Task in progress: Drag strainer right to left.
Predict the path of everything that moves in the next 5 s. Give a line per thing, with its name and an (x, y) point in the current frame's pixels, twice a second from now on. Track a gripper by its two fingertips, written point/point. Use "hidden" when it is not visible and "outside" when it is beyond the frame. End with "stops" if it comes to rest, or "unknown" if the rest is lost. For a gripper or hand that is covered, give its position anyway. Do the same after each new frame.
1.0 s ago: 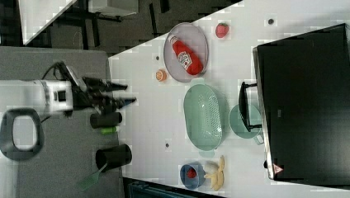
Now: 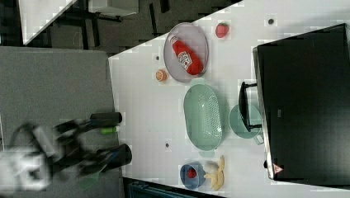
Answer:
green oval strainer: (203, 117) (203, 117) (203, 117) (203, 117) (202, 117) (199, 118) (187, 119) (176, 121) (166, 122) (159, 122) (154, 121)
robot gripper: (108, 119)/(120, 153) (163, 111)/(172, 136) (191, 100)/(197, 121) (197, 97)/(202, 119) (200, 101)/(204, 122) (200, 105)/(204, 125) (188, 108)/(190, 127) (175, 111)/(177, 129) (166, 114)/(169, 132) (160, 115)/(163, 133) (155, 112)/(157, 129)

